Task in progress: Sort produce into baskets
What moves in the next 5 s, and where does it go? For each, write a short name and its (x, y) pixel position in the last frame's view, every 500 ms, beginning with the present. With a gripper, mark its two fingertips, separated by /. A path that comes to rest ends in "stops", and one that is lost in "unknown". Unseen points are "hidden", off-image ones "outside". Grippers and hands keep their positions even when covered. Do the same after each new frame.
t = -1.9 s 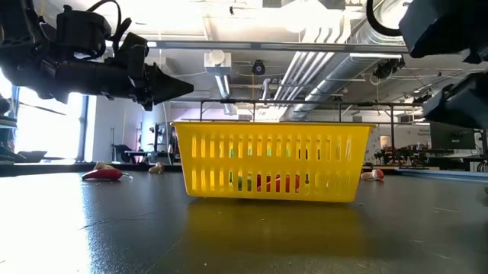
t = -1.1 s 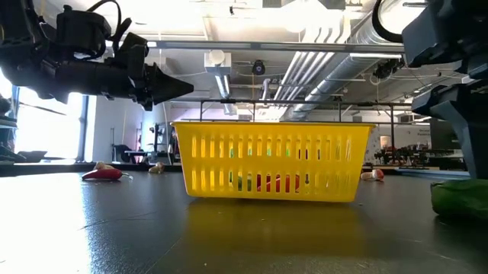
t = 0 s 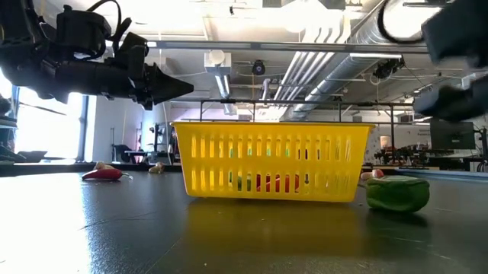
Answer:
green chili pepper: hidden (332, 92) (292, 122) (238, 183) stops
right gripper: (486, 177)/(486, 175) (355, 113)/(348, 105) (329, 126)/(324, 121) (317, 145)/(310, 145) (357, 148)/(354, 142) (383, 157)/(382, 148) (390, 174)/(384, 166) (407, 184)/(394, 181) (444, 170)/(419, 178) (406, 175)/(380, 179) (412, 199)/(392, 188)

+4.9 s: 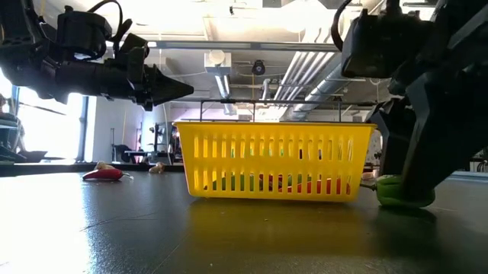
left gripper: (194, 91)/(191, 91) (194, 91)/(191, 91) (194, 91)/(191, 91) (194, 92)/(191, 92) (192, 99)/(190, 99) (181, 120)/(178, 120) (165, 139)/(166, 138) (163, 157)/(167, 156) (163, 169)/(166, 167) (174, 163)/(176, 162) (214, 134)/(216, 133)
right gripper: (406, 199)/(384, 188) (437, 199)/(424, 189) (469, 199)/(464, 191) (486, 193)/(486, 186) (479, 154)/(479, 152) (428, 108)/(425, 106) (385, 140)/(382, 138) (386, 152)/(383, 150) (379, 153)/(376, 151) (376, 152)/(373, 150) (371, 149)/(368, 148)

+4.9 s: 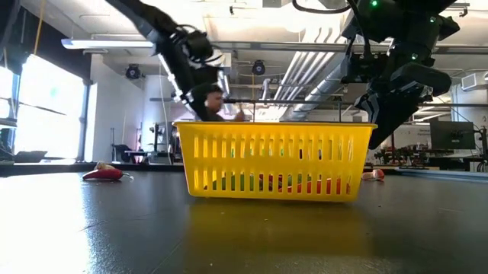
red chili pepper: hidden hidden hidden hidden hidden hidden hidden hidden hidden (42, 146) (219, 107)
left gripper: (211, 132)/(213, 131) (226, 142)/(228, 140) (241, 151)/(243, 150) (248, 131)/(249, 130) (241, 110)/(242, 110) (203, 78)/(204, 76) (87, 85)/(93, 82) (53, 119)/(57, 116) (20, 153)/(21, 151) (36, 145)/(38, 142) (216, 106)/(219, 103)
right gripper: (371, 149)/(368, 148) (371, 149)/(368, 148) (371, 149)/(368, 148) (365, 147)/(363, 146) (352, 144)/(350, 142) (339, 131)/(337, 129) (343, 113)/(342, 111) (346, 116)/(344, 114) (348, 120)/(346, 118) stops

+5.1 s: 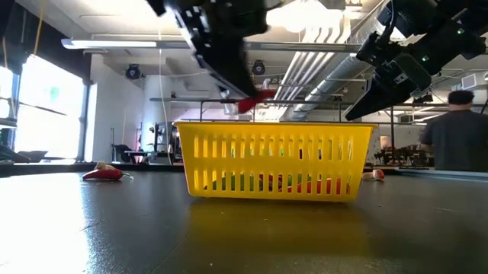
red chili pepper: (104, 174) (104, 174) (104, 174) (104, 174) (104, 174) (104, 174) (112, 174) (121, 175) (113, 175) stops
red chili pepper: (255, 100) (284, 126) (293, 158) (294, 186) stops
left gripper: (252, 98)/(255, 95) (281, 137)/(283, 132) (284, 119)/(287, 115) (189, 115)/(192, 113) (117, 158)/(128, 161) (102, 168)/(110, 168) (100, 171)/(106, 170) (150, 158)/(153, 156) (216, 144)/(218, 143) (237, 151)/(239, 149) (244, 148)/(247, 145)

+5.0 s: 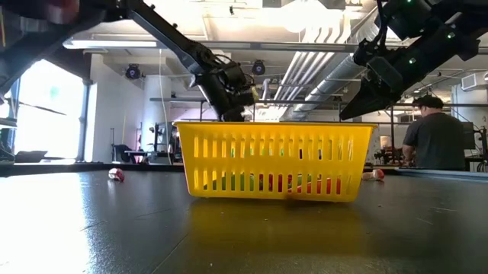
green bell pepper: hidden hidden hidden hidden hidden hidden (392, 127) (281, 124) hidden hidden hidden
left gripper: (244, 148)/(247, 145) (249, 109)/(250, 108) (230, 84)/(229, 83) (230, 71)/(229, 70) (230, 74)/(228, 73) (223, 86)/(221, 85) (208, 85)/(206, 84) (204, 74)/(203, 73) stops
right gripper: (342, 119)/(340, 117) (345, 121)/(343, 118) (380, 132)/(377, 130) (467, 132)/(461, 128) (486, 150)/(486, 146) (475, 176)/(474, 172) (396, 132)/(388, 130) (278, 134)/(275, 132) (270, 152)/(266, 150) (257, 138)/(253, 136) (311, 126)/(308, 124)

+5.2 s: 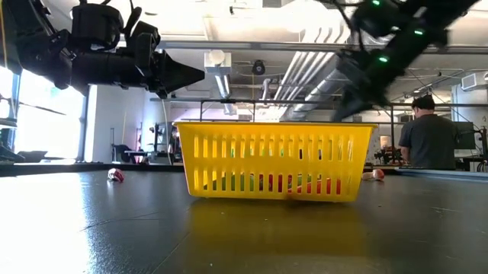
red-capped mushroom: (373, 175) (373, 175) (368, 175) (335, 155) (287, 119) hidden hidden hidden hidden hidden hidden
left gripper: (204, 75)/(203, 75) (204, 76)/(203, 75) (204, 81)/(202, 81) (198, 89)/(196, 88) (191, 88)/(188, 88) (191, 88)/(188, 88) (190, 91)/(188, 91) (188, 101)/(186, 100) (160, 126)/(162, 127) (115, 161)/(126, 163) (104, 181)/(114, 176)
right gripper: (335, 122)/(332, 119) (388, 160)/(375, 159) (373, 172)/(362, 170) (336, 156)/(332, 153) (276, 124)/(272, 122) (258, 144)/(255, 142) (259, 154)/(254, 152) (254, 137)/(248, 135) (267, 121)/(262, 119) (297, 118)/(294, 116) (301, 116)/(299, 113)

